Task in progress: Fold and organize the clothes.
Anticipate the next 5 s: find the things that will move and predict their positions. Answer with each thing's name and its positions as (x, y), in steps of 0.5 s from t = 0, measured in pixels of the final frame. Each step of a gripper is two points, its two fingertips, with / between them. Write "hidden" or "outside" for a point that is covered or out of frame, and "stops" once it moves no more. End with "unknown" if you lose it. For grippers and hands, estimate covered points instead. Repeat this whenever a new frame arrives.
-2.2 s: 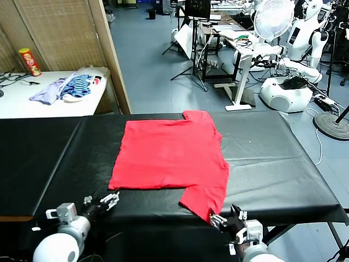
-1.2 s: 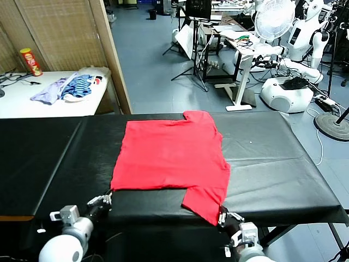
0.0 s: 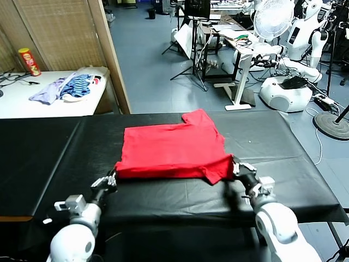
red T-shirt: (177, 150) (175, 148) (175, 148) (175, 148) (173, 153) (172, 170) stops
robot's left gripper: (116, 168)/(118, 168) (117, 161)/(119, 161) (107, 170)/(127, 169) (117, 173)/(126, 172) (113, 178)/(115, 178) (109, 201)/(111, 201) (87, 198)/(111, 198) (96, 154)/(117, 153) (111, 143)/(129, 141) (116, 150)/(126, 148) (121, 151)/(123, 151)
robot's right gripper: (227, 149)/(225, 149) (225, 147)/(215, 149) (234, 163)/(216, 167) (228, 168)/(223, 169) (231, 176)/(229, 176) (236, 195)/(228, 197) (253, 171)/(231, 174) (238, 123)/(219, 126) (216, 125)/(200, 128) (208, 131)/(197, 133) (204, 127)/(203, 128)

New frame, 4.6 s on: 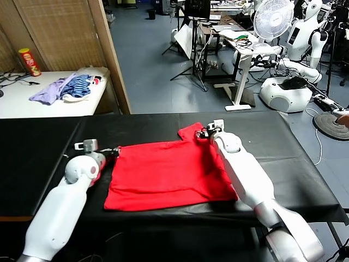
red T-shirt: (172, 172) (173, 172) (170, 174) (170, 180) (171, 184) stops
robot's left gripper: (118, 151)/(124, 150) (120, 151)/(122, 150) (113, 146)/(114, 146) (108, 157)/(109, 158) (107, 181)/(109, 181) (98, 178)/(119, 178) (106, 168)/(125, 165) (117, 172)/(120, 171) (112, 167)/(114, 167) (100, 169)/(117, 168) (104, 183)/(124, 179)
robot's right gripper: (206, 132)/(198, 133) (204, 125)/(203, 125) (213, 132)/(212, 132) (220, 157)/(219, 157) (223, 169)/(219, 170) (238, 148)/(219, 152) (225, 151)/(207, 154) (217, 153)/(212, 154) (219, 154)/(217, 154) (233, 154)/(214, 156) (232, 154)/(213, 157)

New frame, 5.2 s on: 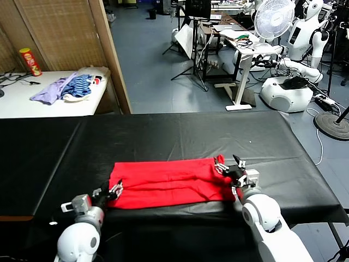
red T-shirt: (171, 183) (164, 183) (143, 180) (142, 179) (151, 178) (151, 180) (151, 180) (151, 180) (151, 180) (154, 182) (155, 182)
robot's left gripper: (107, 185)/(125, 180) (112, 181)/(115, 181) (74, 164)/(76, 164) (138, 167)/(140, 167) (160, 165)/(162, 164) (164, 171)/(179, 165) (126, 157)/(147, 154) (114, 163)/(136, 161) (113, 165)/(135, 163) (115, 166)/(136, 163) (117, 172)/(135, 166)
robot's right gripper: (233, 155)/(214, 157) (235, 153)/(215, 155) (234, 153)/(214, 154) (238, 157)/(218, 158) (234, 158)/(214, 159) (225, 159)/(206, 162) (188, 159)/(170, 170) (158, 180)/(143, 200) (157, 185)/(155, 188) (178, 185)/(175, 188) (196, 182)/(176, 192)

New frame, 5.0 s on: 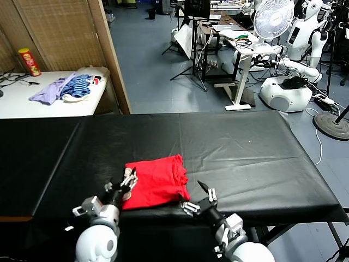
red T-shirt: (155, 182) (154, 182) (155, 182) (135, 179) (82, 168) (106, 170) (144, 180) (144, 180) (150, 176) (157, 172) (157, 172)
robot's left gripper: (117, 172)/(135, 166) (121, 182)/(137, 173) (127, 183)/(133, 179) (117, 173)/(119, 173) (68, 156)/(71, 156) (107, 160)/(110, 161) (158, 159)/(170, 161) (150, 157)/(173, 162) (141, 162)/(164, 165) (130, 167)/(153, 169) (106, 179)/(130, 179)
robot's right gripper: (196, 182)/(176, 192) (204, 174)/(183, 182) (205, 172)/(184, 180) (219, 174)/(198, 180) (223, 173)/(201, 179) (223, 177)/(202, 182) (208, 180)/(188, 188) (187, 181)/(170, 185) (175, 176)/(174, 177) (196, 155)/(186, 161) (228, 169)/(207, 175)

